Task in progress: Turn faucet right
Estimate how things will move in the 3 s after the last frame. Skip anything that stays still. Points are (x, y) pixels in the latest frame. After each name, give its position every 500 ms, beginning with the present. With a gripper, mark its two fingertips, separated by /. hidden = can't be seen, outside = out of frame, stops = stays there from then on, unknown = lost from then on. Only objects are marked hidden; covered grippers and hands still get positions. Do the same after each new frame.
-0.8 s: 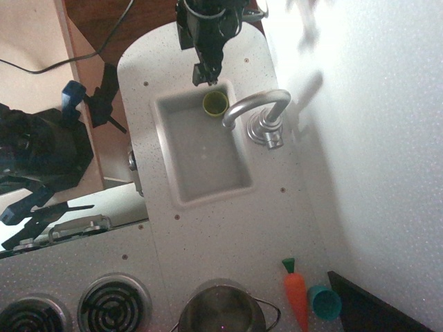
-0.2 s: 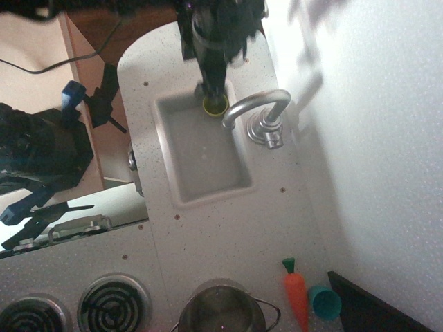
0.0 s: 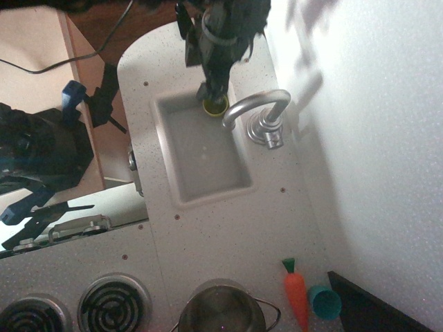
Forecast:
silver curved faucet: (262, 112) (262, 113) (264, 116) (267, 121) (270, 125) (273, 128) (277, 129)
black robot gripper: (199, 99)/(216, 104) (210, 102)/(227, 107) (221, 111)/(236, 118) (232, 120)/(247, 128) (243, 129)/(257, 138) (251, 137)/(267, 147) (259, 145)/(275, 155)

